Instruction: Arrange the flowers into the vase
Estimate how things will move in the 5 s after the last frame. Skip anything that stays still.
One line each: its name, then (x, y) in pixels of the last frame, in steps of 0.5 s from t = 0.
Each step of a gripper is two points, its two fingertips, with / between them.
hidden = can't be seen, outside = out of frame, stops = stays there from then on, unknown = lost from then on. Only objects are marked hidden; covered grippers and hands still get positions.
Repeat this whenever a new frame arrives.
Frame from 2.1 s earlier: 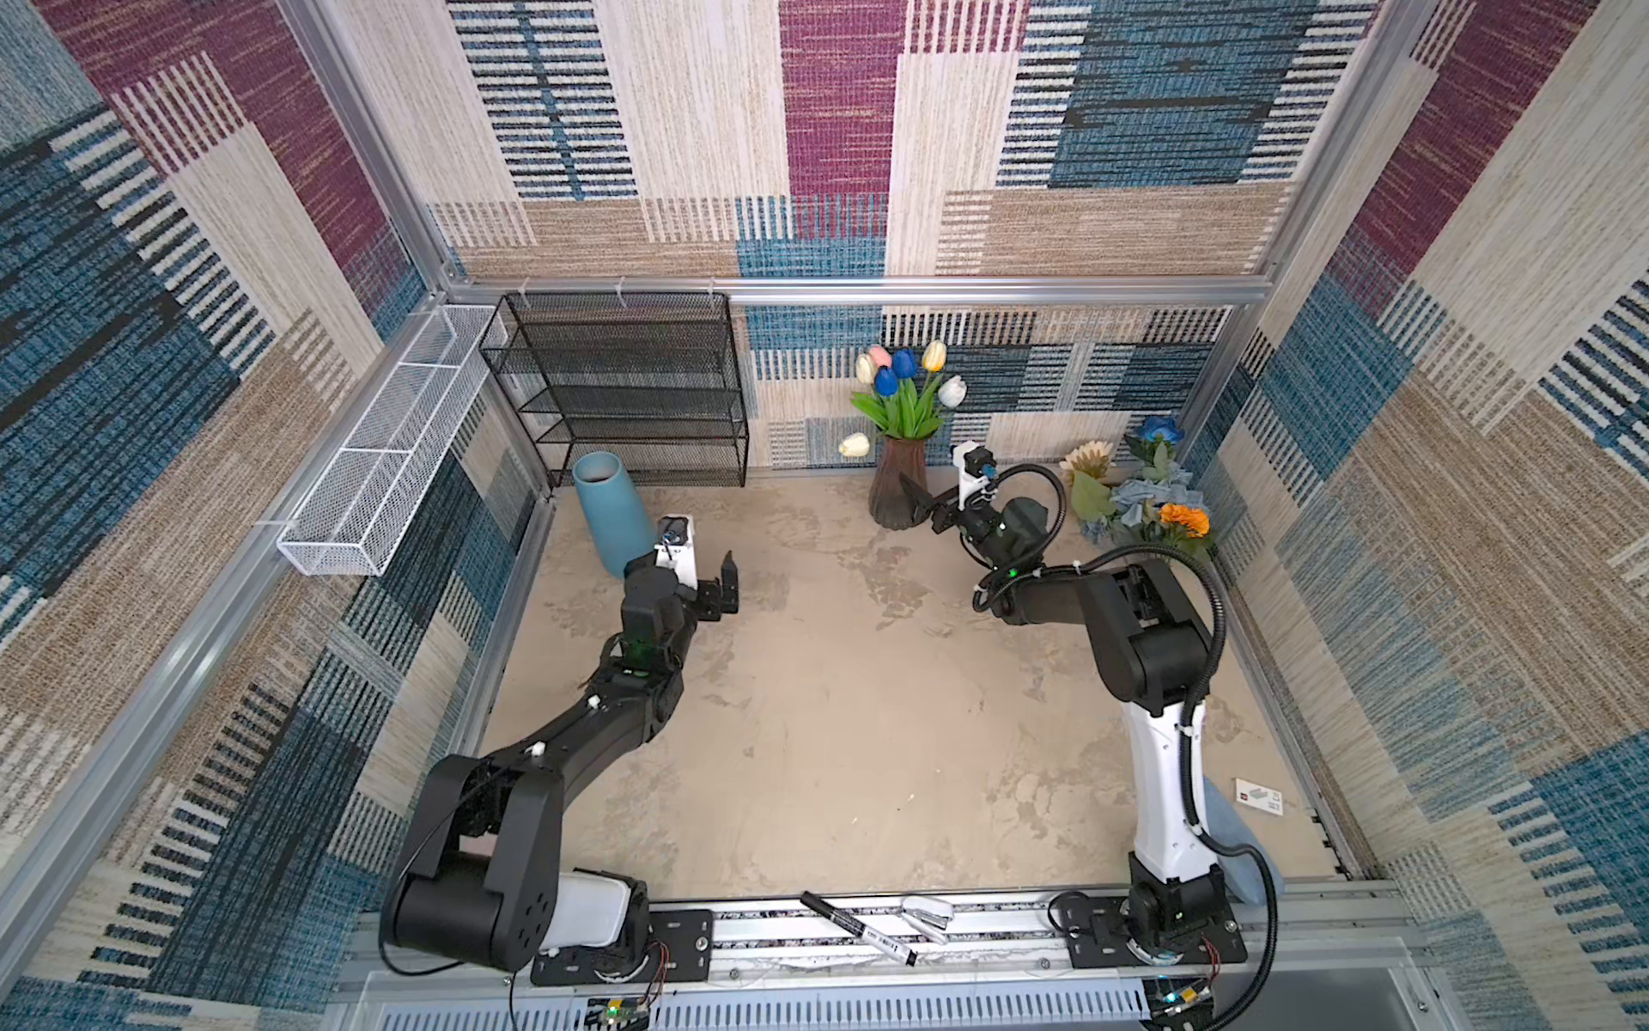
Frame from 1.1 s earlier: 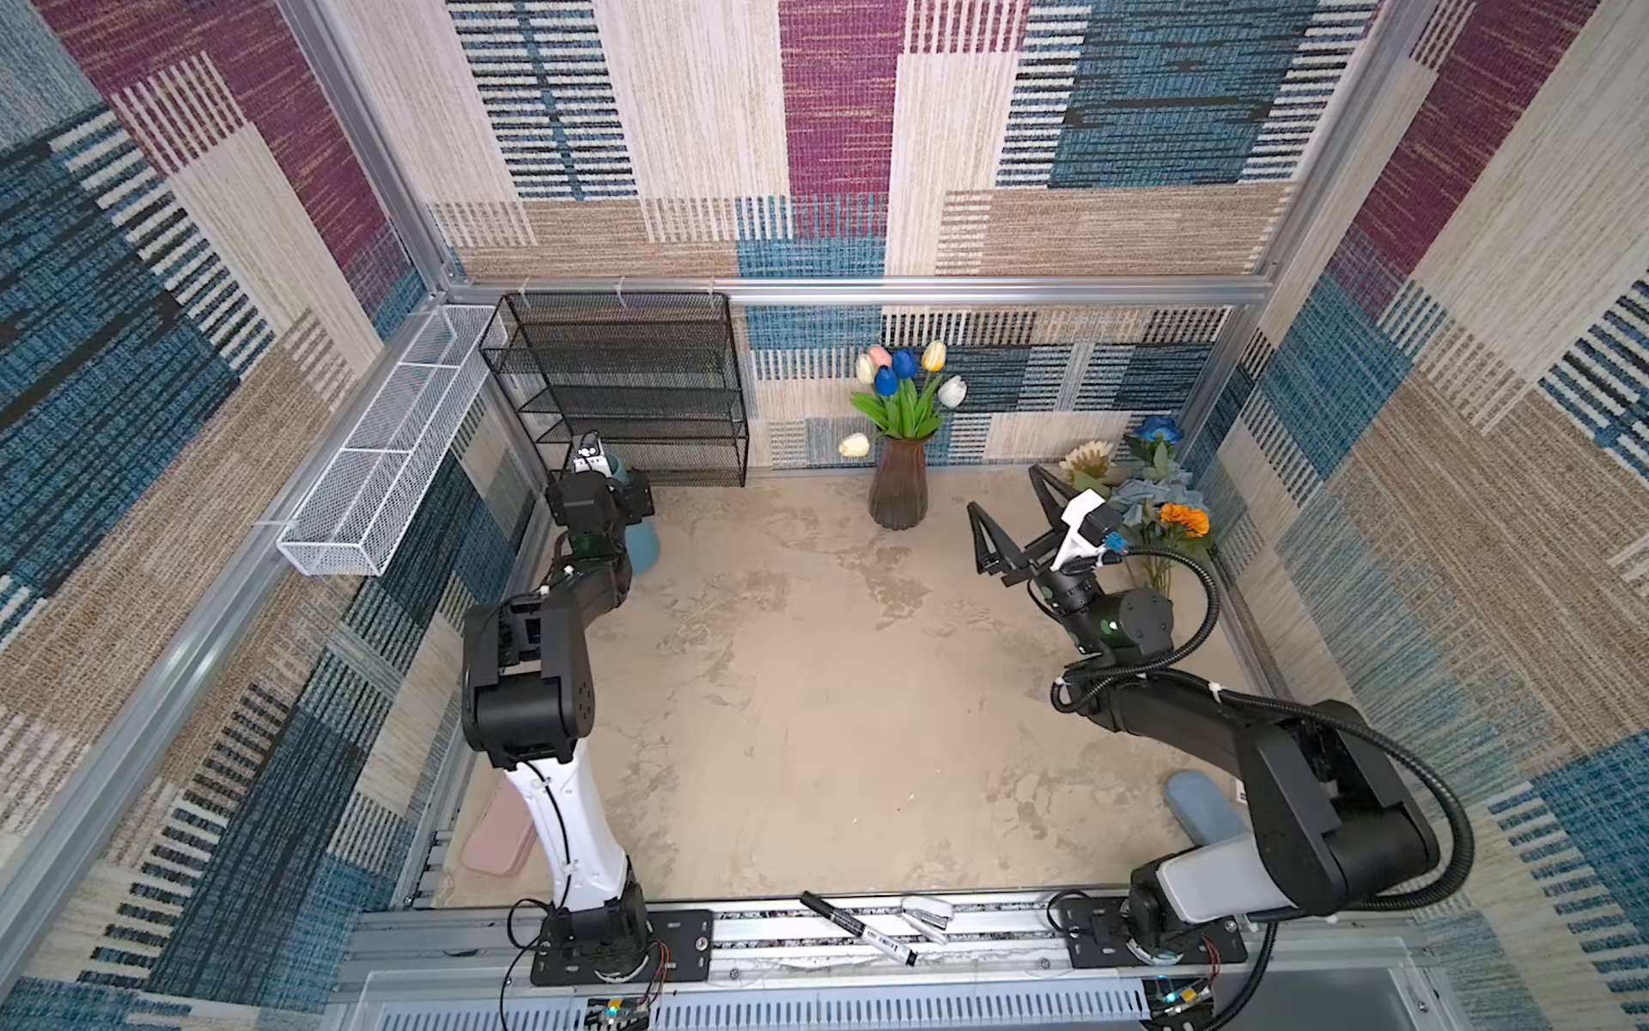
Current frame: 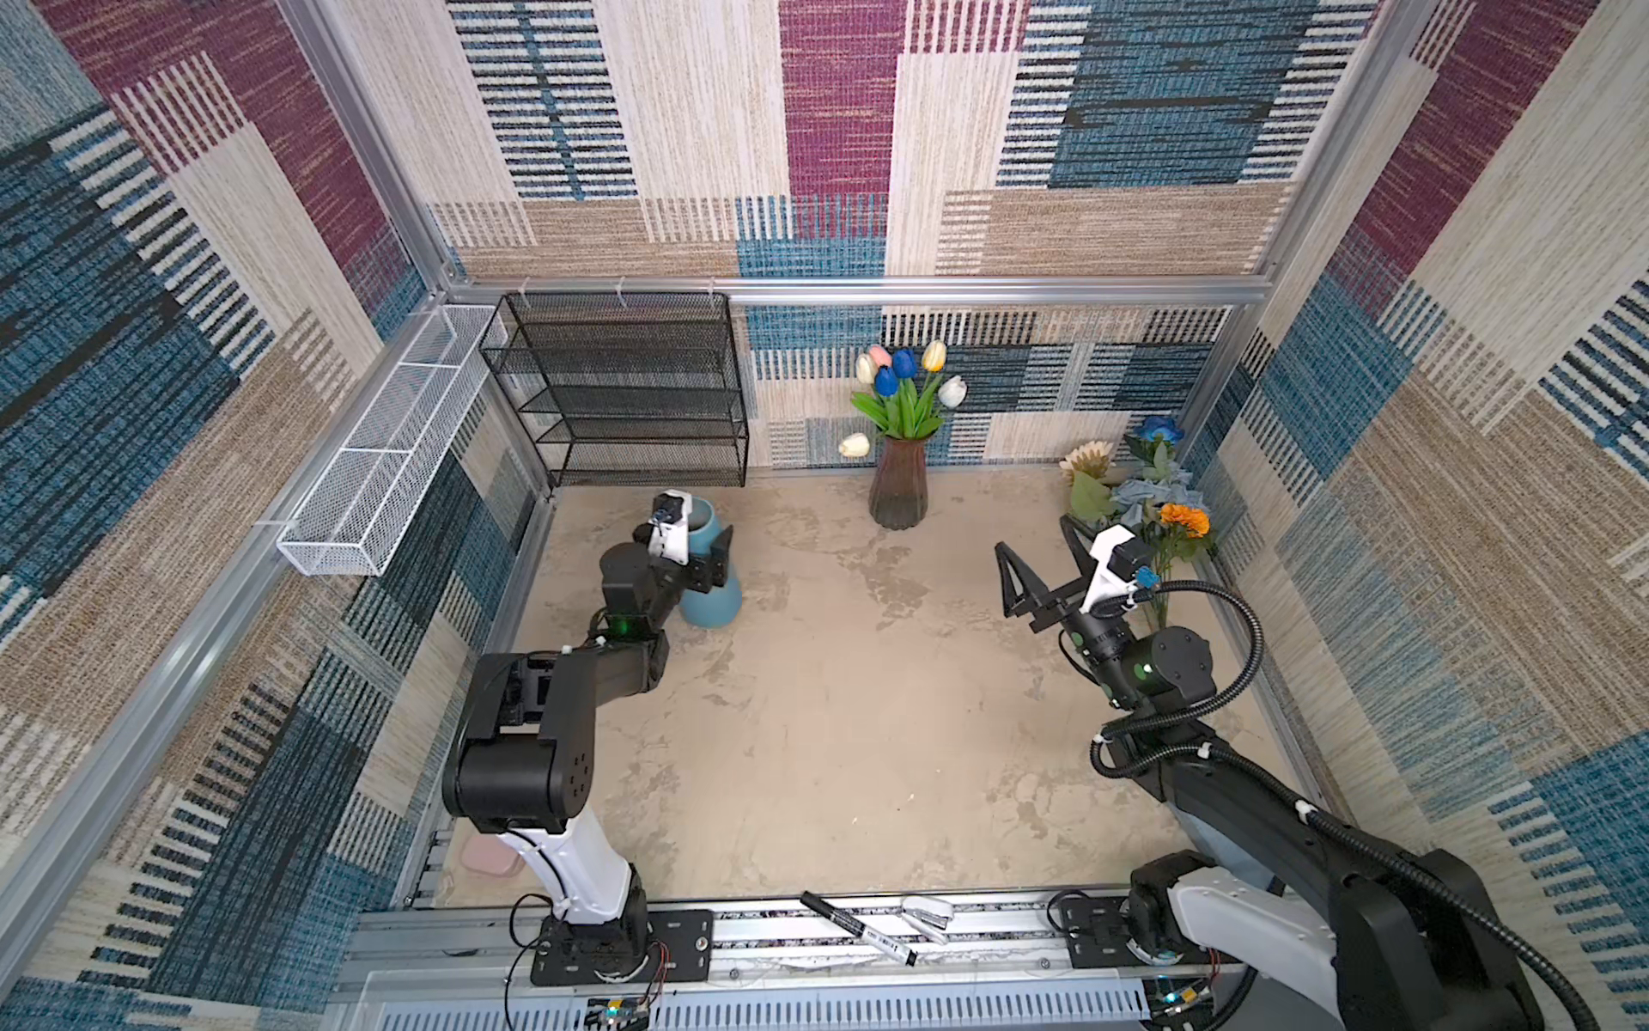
teal ceramic vase: (703, 562) (861, 613) (886, 634) stops
cream sunflower: (1116, 546) (1116, 546) (1116, 546) (1116, 546) (1108, 545) (1030, 546) (1007, 557) (1007, 557) (1007, 557) (1008, 556) (1011, 537)
orange marigold flower: (1175, 588) (1175, 588) (1175, 588) (1171, 588) (1156, 584) (1099, 564) (1082, 593) stops
dark blue rose: (1157, 528) (1157, 528) (1157, 528) (1157, 528) (1147, 526) (1069, 520) (1059, 539) stops
pale blue rose bouquet: (1152, 549) (1152, 549) (1152, 549) (1152, 549) (1144, 545) (1073, 540) (1059, 557) stops
robot's left gripper: (680, 515)/(731, 528) (871, 558)/(902, 602) (897, 581)/(924, 630) (887, 573)/(920, 632) (870, 569)/(908, 627) (854, 578)/(895, 633) (851, 580)/(893, 634) (834, 593)/(880, 647) (820, 614)/(866, 667) stops
robot's right gripper: (999, 545)/(1061, 518) (1067, 479)/(1131, 482) (1144, 504)/(1184, 517) (1151, 569)/(1187, 578) (1146, 581)/(1157, 583) (1077, 553)/(1086, 554) (1072, 556)/(1082, 558) (1012, 578)/(1035, 580) (996, 574)/(1022, 575) (1003, 550)/(1036, 551) (1003, 573)/(1012, 573)

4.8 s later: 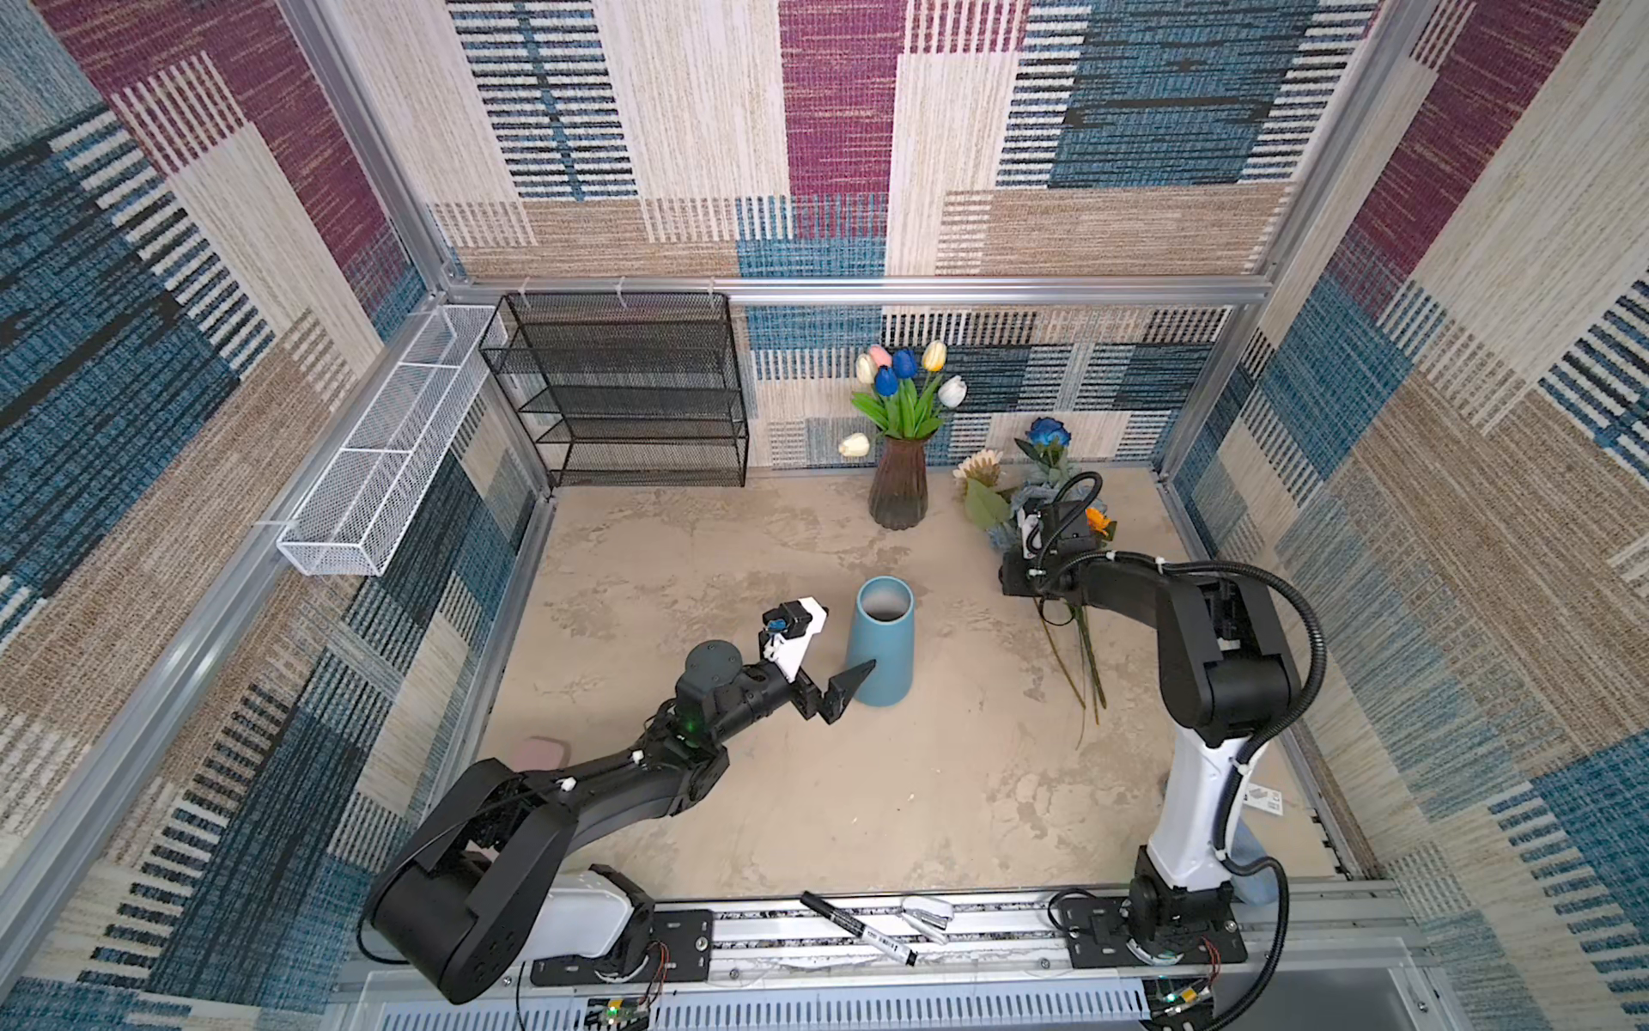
cream sunflower: (1010, 554) (1013, 510) (1042, 429) (970, 385) (935, 348) (883, 411) (879, 504) (908, 550) (885, 506) stops
robot's right gripper: (1000, 574)/(1025, 575) (1006, 525)/(1009, 525) (1038, 469)/(1041, 469) (944, 481)/(945, 478) (900, 452)/(901, 449) (865, 492)/(866, 489) (871, 569)/(875, 555) (876, 554)/(897, 523) (858, 506)/(864, 498) (853, 514)/(876, 493) (953, 488)/(994, 469)

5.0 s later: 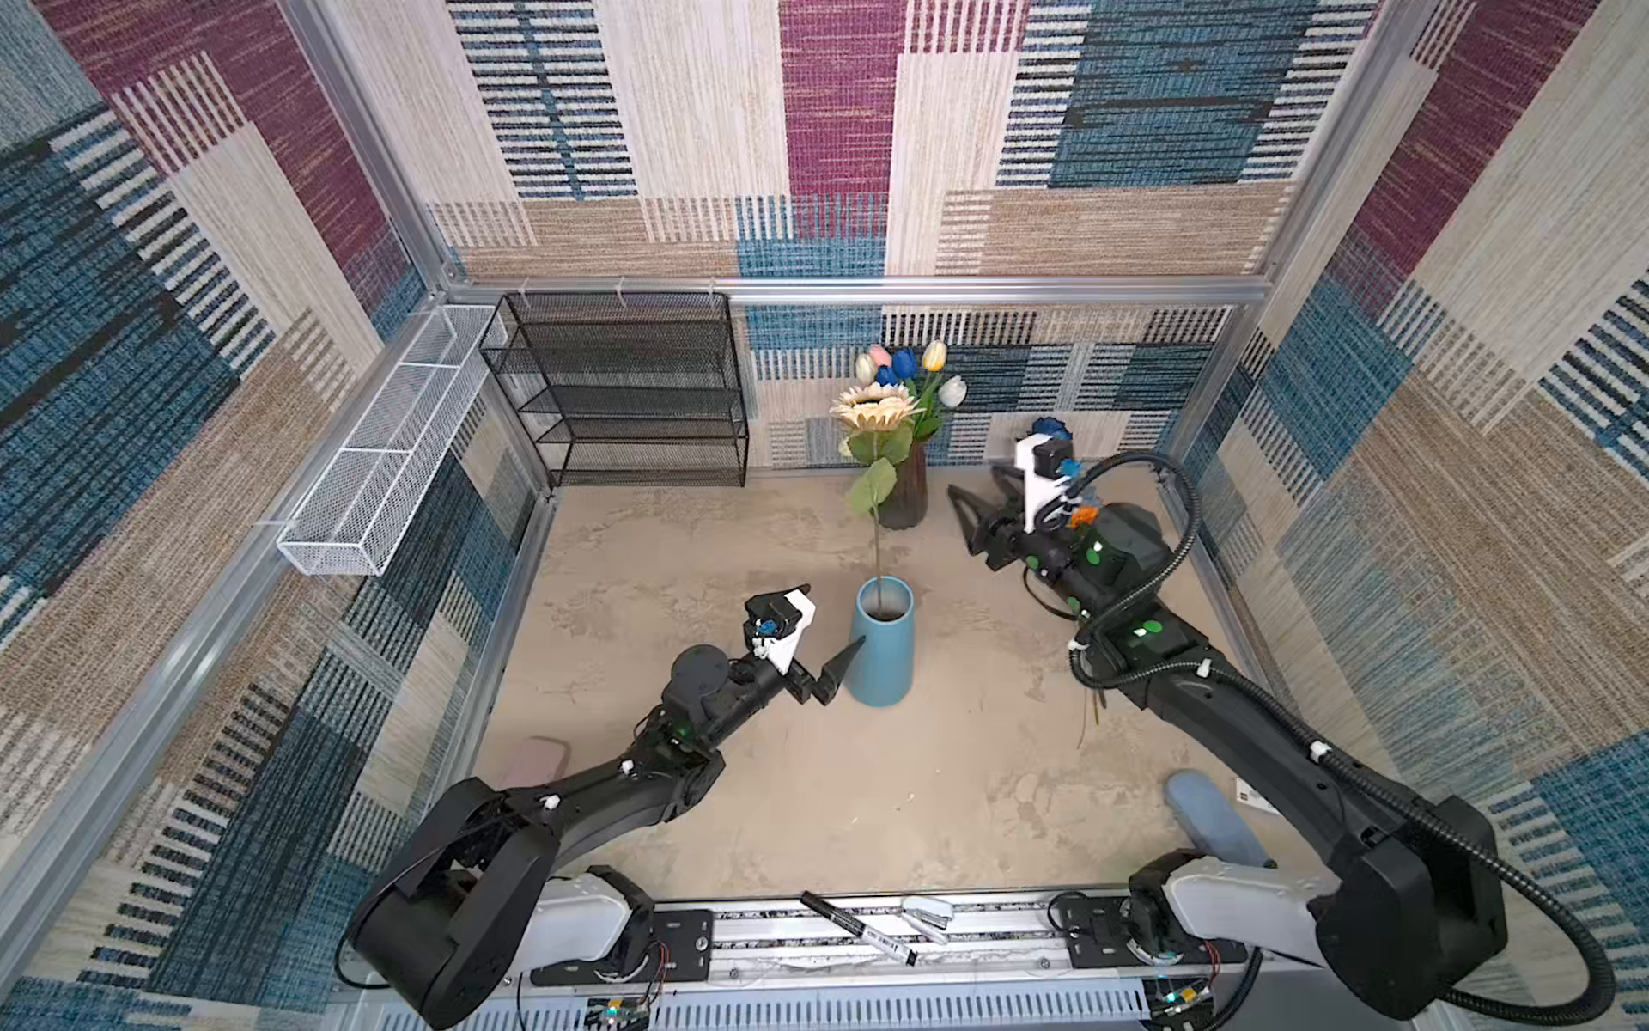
orange marigold flower: (1085, 593) (1085, 593) (1083, 593) (1083, 577) (1083, 537) (1039, 467) (976, 460) (948, 425) (904, 485) (897, 546) (900, 542)
robot's right gripper: (953, 488)/(994, 469) (1105, 554)/(1121, 561) (1063, 573)/(1079, 580) (1068, 563)/(1072, 565) (1085, 526)/(1089, 527) (1011, 468)/(1016, 464) (948, 469)/(950, 461) (923, 427)/(923, 421) (887, 488)/(888, 481) (878, 533)/(892, 508) (873, 512)/(918, 471)

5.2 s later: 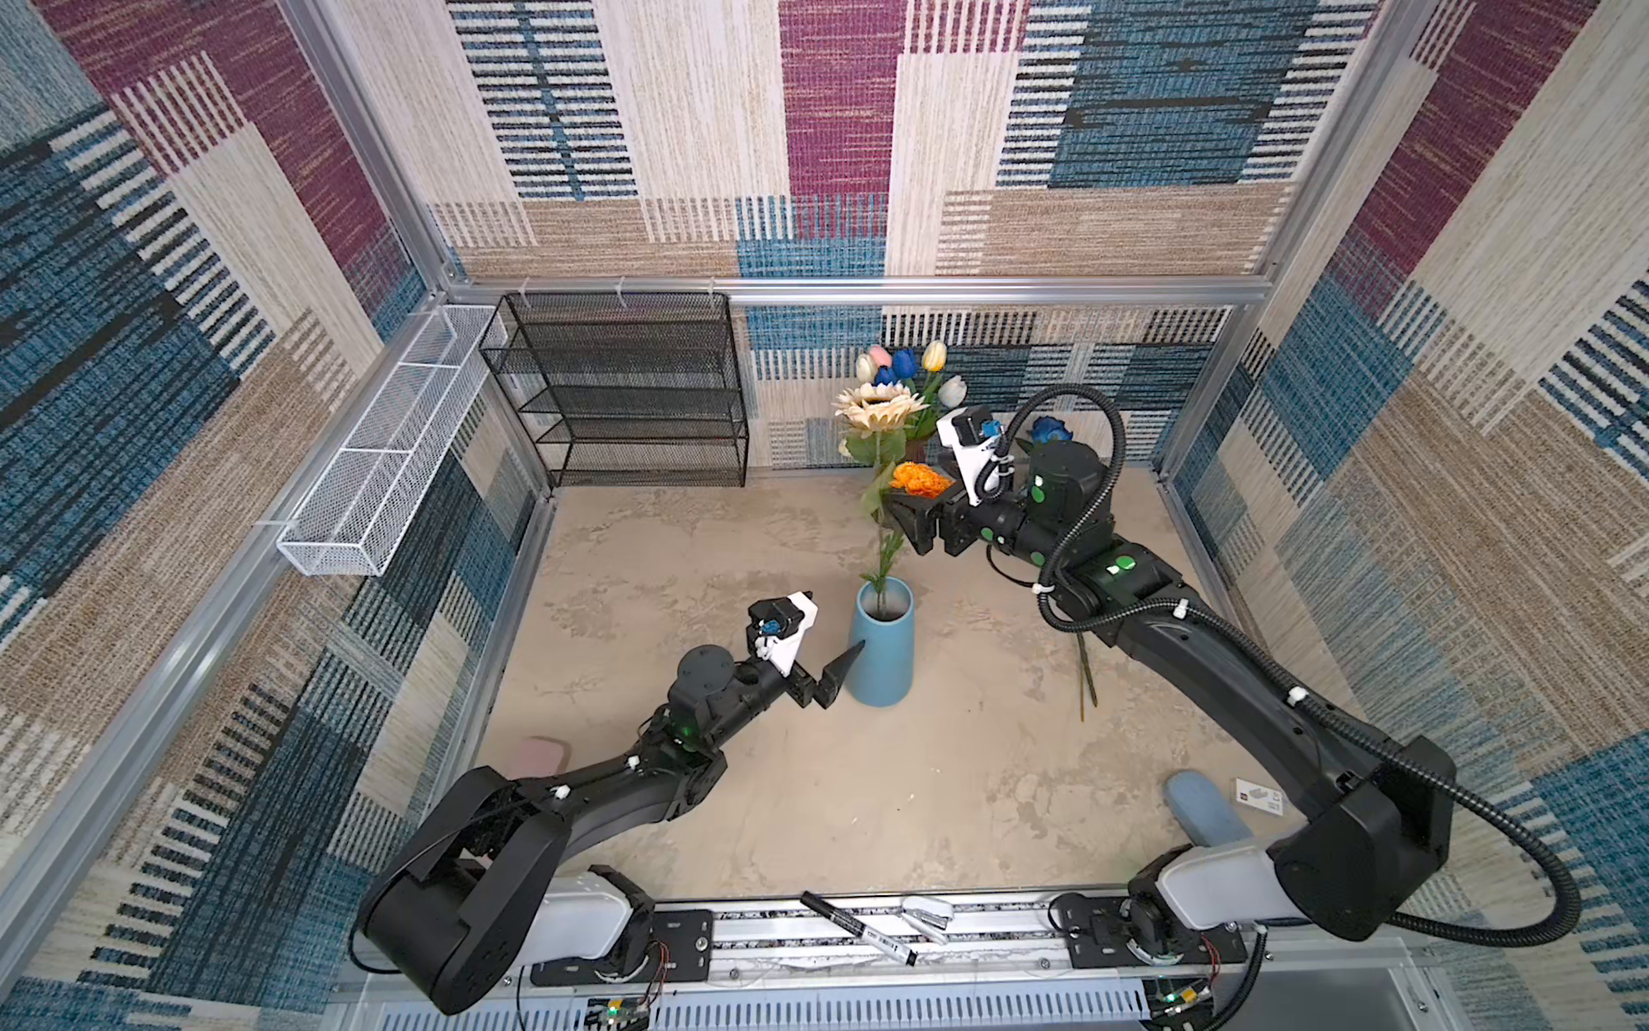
robot's right gripper: (885, 497)/(939, 460) (994, 426)/(1060, 407) (1103, 497)/(1123, 503) (1072, 561)/(1088, 566) (1064, 547)/(1077, 551) (1062, 554)/(1070, 557) (1073, 542)/(1075, 542) (1086, 531)/(1090, 532) (1092, 492)/(1094, 493) (1102, 548)/(1140, 555) (1099, 592)/(1113, 592)

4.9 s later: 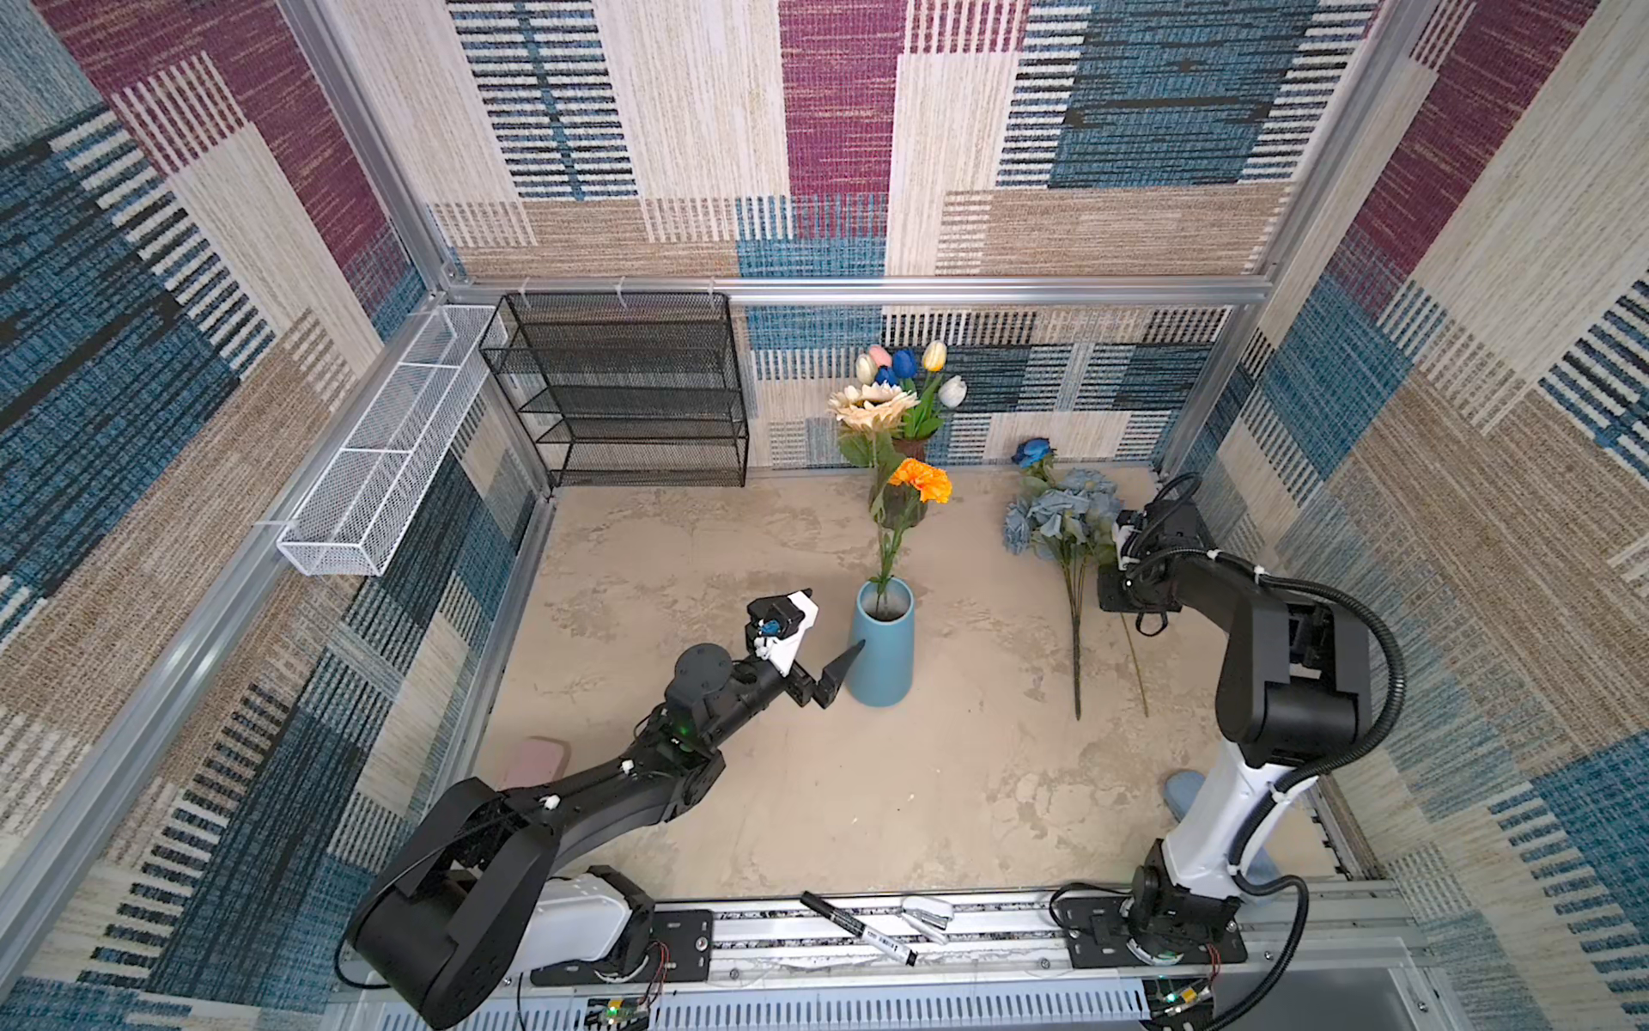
dark blue rose: (1085, 546) (1092, 497) (1100, 366) (1021, 344) (941, 323) (853, 433) (830, 494) (769, 543) stops
robot's left gripper: (811, 593)/(862, 642) (812, 592)/(862, 641) (813, 590)/(864, 639) (815, 586)/(865, 636) (804, 580)/(857, 630) (803, 579)/(855, 629) (807, 569)/(860, 619) (812, 564)/(856, 607) (802, 595)/(853, 650) (798, 636)/(845, 693) (825, 659)/(864, 724)
robot's right gripper: (1100, 594)/(1122, 595) (1108, 534)/(1110, 534) (1115, 457)/(1118, 456) (986, 463)/(987, 460) (907, 461)/(908, 458) (878, 519)/(879, 517) (885, 558)/(895, 536) (928, 542)/(952, 509) (1062, 506)/(1100, 515) (1057, 600)/(1091, 611) (1071, 606)/(1075, 607)

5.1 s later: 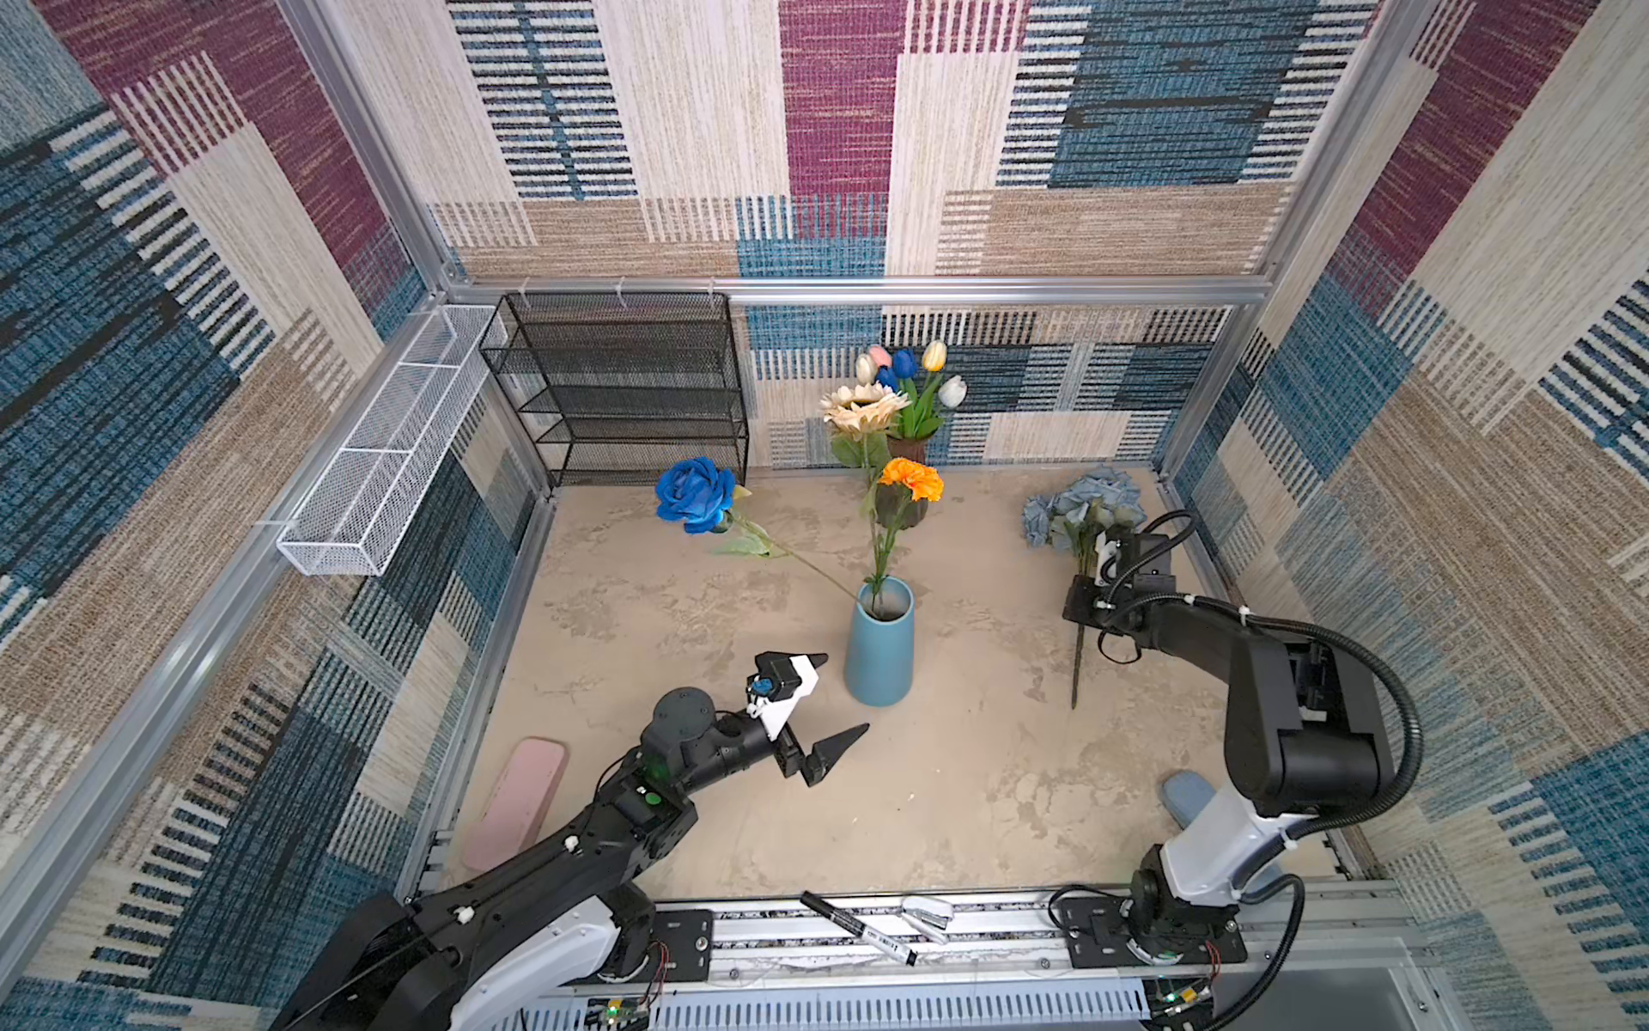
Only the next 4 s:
pale blue rose bouquet: (1082, 554) (1092, 447) (1034, 415) (951, 430) (896, 465) (867, 533) (868, 539) (853, 552) (850, 554)
robot's left gripper: (826, 658)/(865, 725) (851, 648)/(883, 721) (826, 623)/(868, 689) stops
robot's right gripper: (1073, 599)/(1076, 600) (1076, 519)/(1080, 519) (985, 520)/(987, 516) (899, 518)/(901, 513) (881, 542)/(883, 538) (872, 588)/(885, 558) (892, 592)/(919, 545) (895, 623)/(926, 574) (915, 644)/(958, 593)

